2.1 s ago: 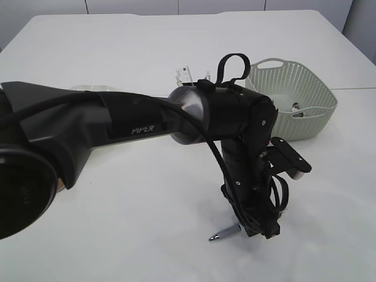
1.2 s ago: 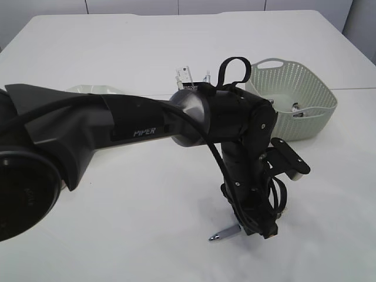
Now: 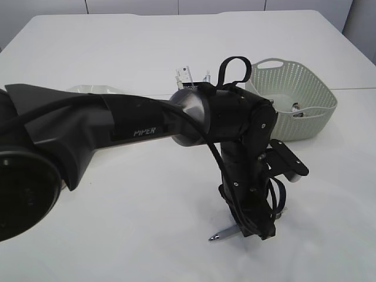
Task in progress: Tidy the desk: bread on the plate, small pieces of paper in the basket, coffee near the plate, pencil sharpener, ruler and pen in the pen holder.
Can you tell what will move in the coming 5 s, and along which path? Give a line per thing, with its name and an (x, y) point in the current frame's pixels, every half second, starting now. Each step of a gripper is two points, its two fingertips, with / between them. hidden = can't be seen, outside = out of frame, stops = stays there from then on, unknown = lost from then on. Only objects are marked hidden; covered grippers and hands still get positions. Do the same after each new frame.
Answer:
grey and white pen: (248, 225) (248, 224) (248, 224) (251, 215) (259, 197) (280, 142) (310, 47) (280, 31) (226, 32) (212, 40) (209, 58)
robot's left gripper: (239, 213)/(248, 228) (238, 215)/(246, 227) (238, 219)/(243, 228) (239, 222)/(241, 225) (249, 194)/(251, 197) (267, 144)/(270, 146) (294, 46)/(298, 48) (279, 39)/(282, 41) (226, 31)/(229, 31) (212, 44)/(215, 44) (208, 61)/(211, 61)

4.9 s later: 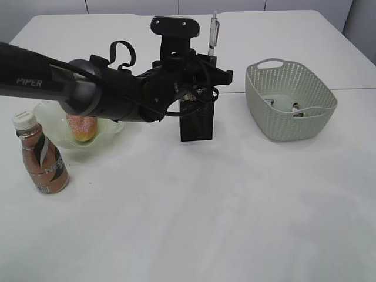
grey and white pen: (210, 57) (206, 63) (203, 69) (203, 70) hidden (196, 100) stops
robot's left gripper: (211, 61)/(214, 61) (207, 66)/(209, 66) (204, 73)/(207, 73) (204, 73)/(207, 73) (199, 70)/(212, 72) (197, 53)/(215, 57) (171, 30)/(186, 34) (14, 45)/(38, 55) outside outside outside
robot's right gripper: outside outside outside outside outside outside outside outside outside (372, 103)/outside outside

